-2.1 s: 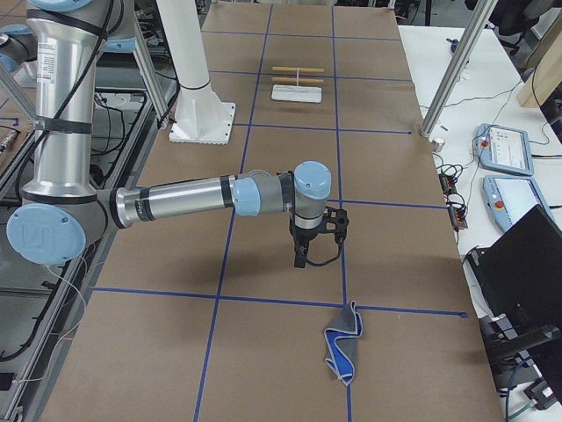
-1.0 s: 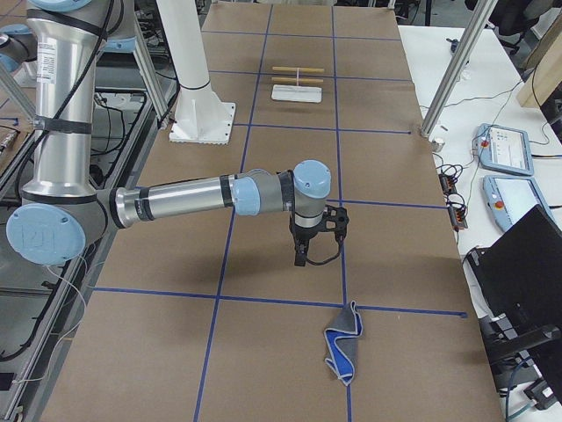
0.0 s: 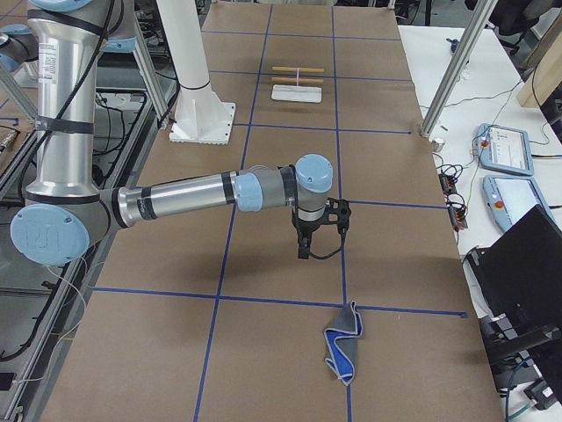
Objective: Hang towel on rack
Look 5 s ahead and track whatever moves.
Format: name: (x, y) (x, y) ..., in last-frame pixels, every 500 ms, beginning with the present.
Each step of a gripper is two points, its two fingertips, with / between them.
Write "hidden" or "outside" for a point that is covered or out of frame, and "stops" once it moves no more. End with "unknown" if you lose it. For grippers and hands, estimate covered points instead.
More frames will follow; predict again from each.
grey and blue towel: (343, 341) (343, 341) (343, 341) (343, 341) (343, 341) (343, 341) (343, 341) (343, 341) (343, 341) (344, 340) (349, 327)
robot's right gripper: (304, 228)/(303, 255) (310, 222)/(309, 249) (323, 236)/(326, 259) (339, 261)/(346, 280) (348, 273)/(358, 290) (352, 283)/(361, 292) (350, 290)/(359, 297) (347, 288)/(364, 298) (343, 295)/(359, 304) (342, 302)/(354, 308) (353, 301)/(353, 301)

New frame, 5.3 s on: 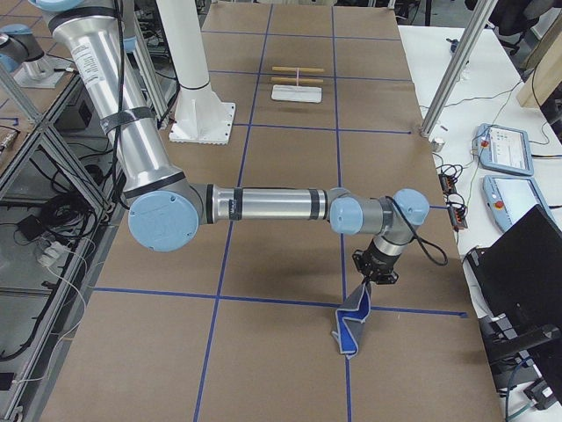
grey and blue towel: (352, 320) (348, 263) (343, 206) (337, 162) (332, 135) (328, 118) (325, 100) (326, 89) (329, 83) (332, 77) (332, 75)
robot's left gripper: outside/(313, 2) outside/(314, 1) outside/(320, 0) outside/(337, 4) (337, 15)/(345, 13) (330, 29)/(346, 23) (320, 39)/(338, 32) (314, 49)/(333, 43) (313, 53)/(332, 47) stops
robot's right gripper: (364, 283)/(365, 283) (363, 217)/(363, 218) (354, 170)/(354, 170) (344, 135)/(344, 135) (337, 107)/(336, 107) (332, 87)/(332, 87) (329, 75)/(329, 75) (331, 65)/(330, 65) (335, 58)/(334, 58) (335, 55)/(334, 55) (334, 51)/(333, 51)

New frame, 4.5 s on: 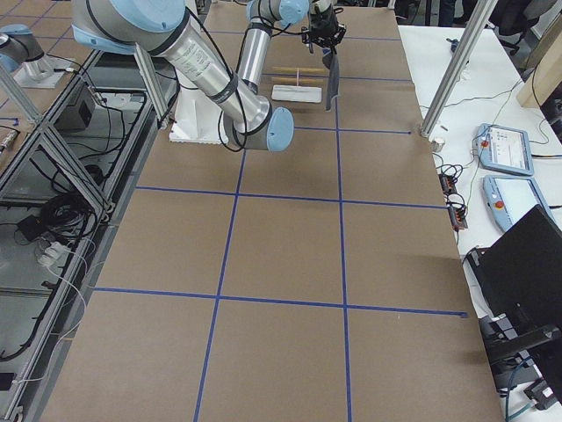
grey and blue towel: (332, 77) (332, 75) (331, 73) (331, 73) (330, 73) (327, 74) (321, 77) (315, 84) (310, 91) hidden hidden
robot's left gripper: (313, 54)/(332, 47) (313, 54)/(333, 48) (313, 56)/(333, 49) (316, 57)/(331, 51) (322, 55)/(323, 55) (323, 54)/(323, 54) (323, 53)/(324, 52) (313, 54)/(313, 53) (296, 62)/(296, 62) (293, 59)/(293, 59) (296, 54)/(296, 54)
robot's right gripper: (335, 55)/(334, 55) (334, 51)/(333, 51) (334, 49)/(333, 49) (334, 49)/(333, 49) (334, 50)/(333, 50) (334, 50)/(332, 51) (335, 54)/(317, 60) (326, 69)/(304, 82) (321, 100)/(304, 116) (316, 131)/(307, 147) (316, 153)/(313, 171)

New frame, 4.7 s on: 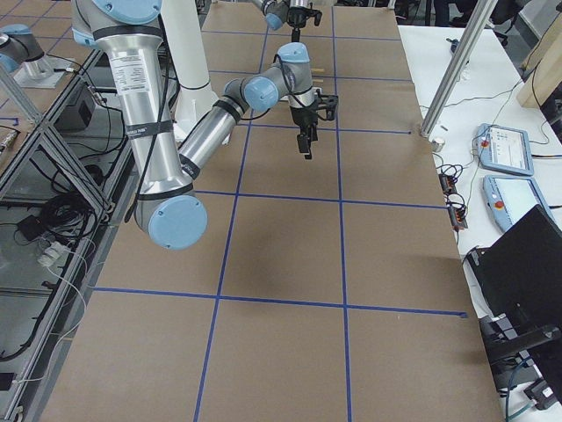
robot's left gripper: (293, 58)/(293, 58) (301, 49)/(301, 49) (308, 49)/(308, 49) (309, 52)/(309, 52) (309, 53)/(309, 53) (308, 52)/(310, 52) (324, 42)/(328, 40) (341, 14)/(342, 18) outside/(334, 4) outside/(322, 1) outside/(314, 6)
robot's right gripper: (315, 142)/(310, 159) (318, 157)/(315, 175) (320, 157)/(317, 175) (321, 157)/(318, 175) (321, 156)/(319, 175) (322, 156)/(319, 175) (325, 159)/(323, 179) (331, 172)/(332, 193) (333, 195)/(335, 218) (320, 209)/(322, 233) (312, 221)/(314, 246)

